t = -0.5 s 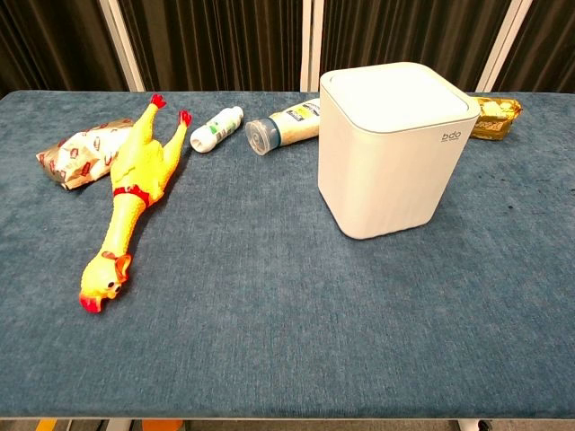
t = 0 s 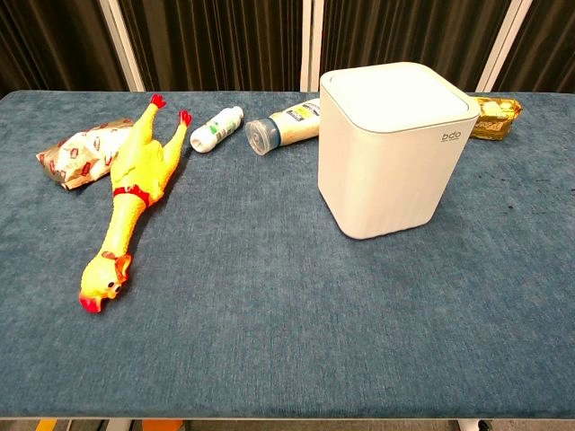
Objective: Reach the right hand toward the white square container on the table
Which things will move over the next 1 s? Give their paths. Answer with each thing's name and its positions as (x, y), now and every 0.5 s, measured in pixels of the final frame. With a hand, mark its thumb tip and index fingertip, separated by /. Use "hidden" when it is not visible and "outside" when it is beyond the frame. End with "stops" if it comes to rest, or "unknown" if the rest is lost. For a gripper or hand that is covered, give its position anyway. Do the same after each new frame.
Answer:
black and white robot hand: outside (537, 144)/(473, 74) (438, 155)/(396, 112)

